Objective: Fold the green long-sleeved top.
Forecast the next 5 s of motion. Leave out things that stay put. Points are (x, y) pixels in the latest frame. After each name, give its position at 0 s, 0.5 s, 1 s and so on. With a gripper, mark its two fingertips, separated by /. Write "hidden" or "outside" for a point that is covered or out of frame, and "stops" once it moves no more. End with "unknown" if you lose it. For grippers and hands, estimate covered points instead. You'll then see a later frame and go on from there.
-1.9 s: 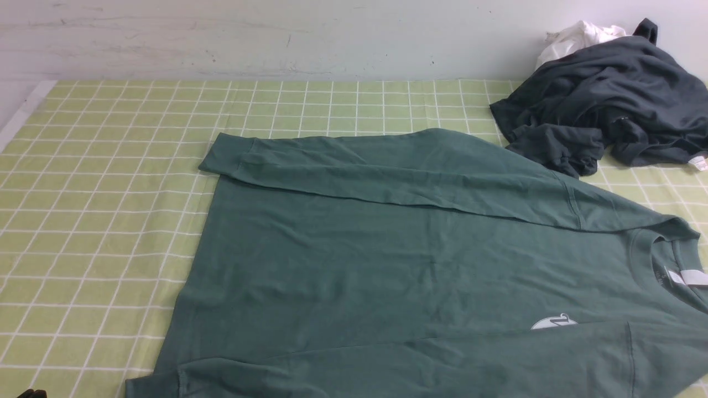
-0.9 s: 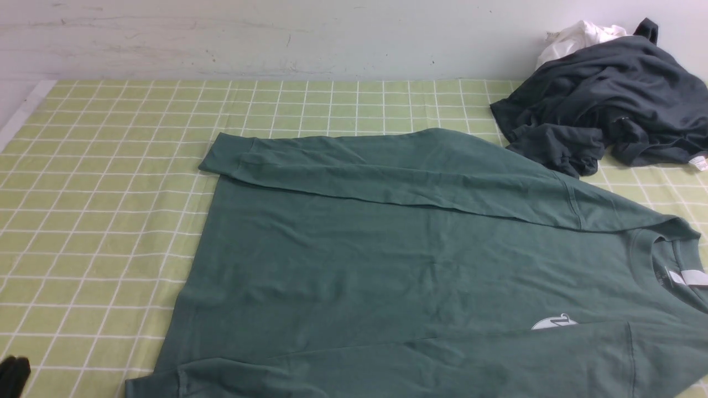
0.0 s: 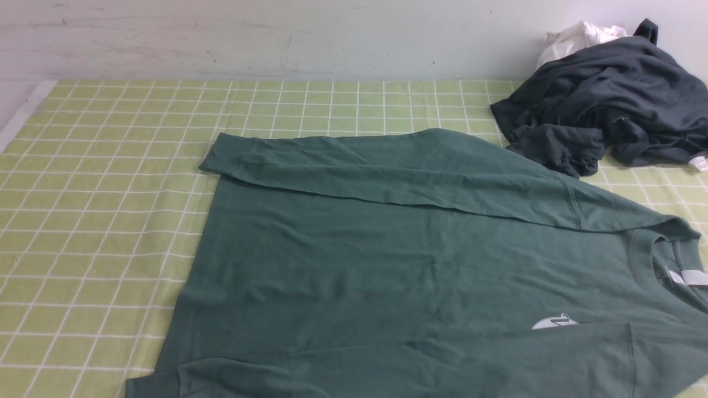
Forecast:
robot's left gripper: outside (69, 280)/(70, 280) (153, 391)/(163, 391) (112, 395)/(152, 391) (142, 375)/(143, 375) (114, 387)/(144, 385) (135, 351)/(137, 351) (162, 175)/(164, 175) (182, 141)/(211, 145) (205, 157)/(217, 156) (205, 137)/(206, 137)
robot's right gripper: outside (707, 309)/(707, 309) (593, 320)/(593, 320) (587, 309)/(587, 309) (586, 308)/(586, 308) (586, 309)/(586, 308) (586, 309)/(586, 308) (586, 306)/(586, 305) (586, 304)/(586, 304) (581, 306)/(581, 306) (581, 313)/(582, 313)

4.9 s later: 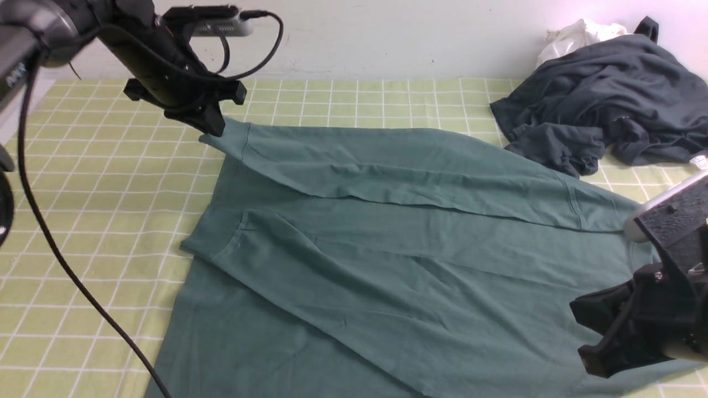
green long-sleeved top: (414, 277) (415, 281) (416, 285) (416, 285) (416, 285) (416, 285) (416, 285) (416, 277) (413, 248) (411, 218) (420, 211)
robot's left gripper: (212, 131)/(213, 131) (162, 223)/(162, 223) (111, 311)/(145, 320) outside outside outside outside outside (177, 221)/(178, 221) (223, 125)/(223, 125) (209, 106)/(236, 112)
robot's right gripper: (581, 310)/(581, 310) (582, 312)/(582, 312) (579, 322)/(579, 322) (579, 326)/(580, 326) (581, 330)/(581, 330) (599, 341)/(604, 329) outside/(608, 378) (600, 390)/(600, 385) (593, 257)/(594, 256) (558, 167)/(559, 166) (549, 132)/(564, 123)

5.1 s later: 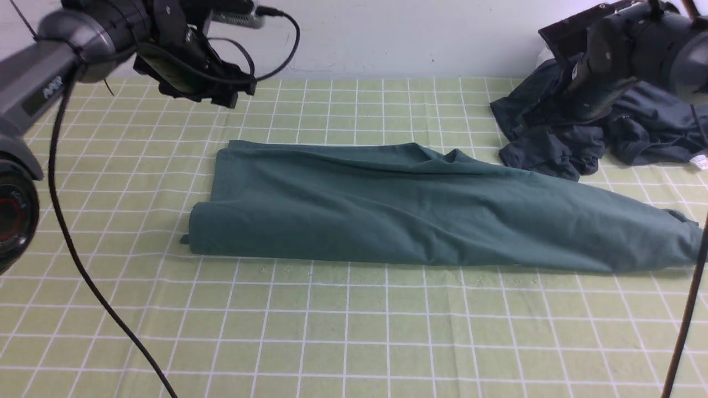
green long-sleeved top: (421, 210) (421, 210) (421, 210) (421, 210) (421, 210) (444, 207) (472, 203) (432, 199) (396, 201) (389, 210) (389, 210)
robot's left gripper: (201, 92)/(229, 98) (209, 52)/(209, 52) outside (47, 319)/(47, 319) (48, 312)/(48, 312) (52, 298)/(52, 298) stops
robot's right gripper: (547, 131)/(564, 123) (444, 177)/(444, 177) (549, 101)/(554, 100) (635, 234)/(642, 234) outside (675, 245)/outside outside (563, 43)/(565, 44) (305, 135)/(312, 136) (286, 175)/(297, 176) (298, 168)/(298, 168)

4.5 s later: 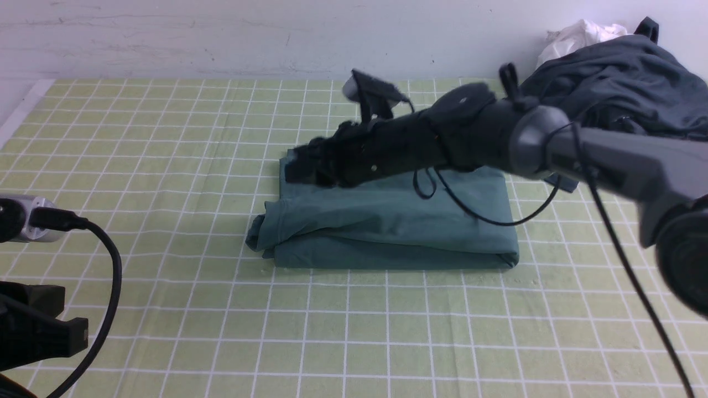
robot's left gripper: (53, 298)/(53, 298) (53, 298)/(53, 298) (17, 252)/(17, 253) outside outside outside outside outside outside (15, 386)/(15, 386) outside
robot's right gripper: (286, 175)/(297, 176) (298, 168)/(298, 168) outside (633, 218)/(633, 218) (609, 353)/(609, 352) outside outside outside stops

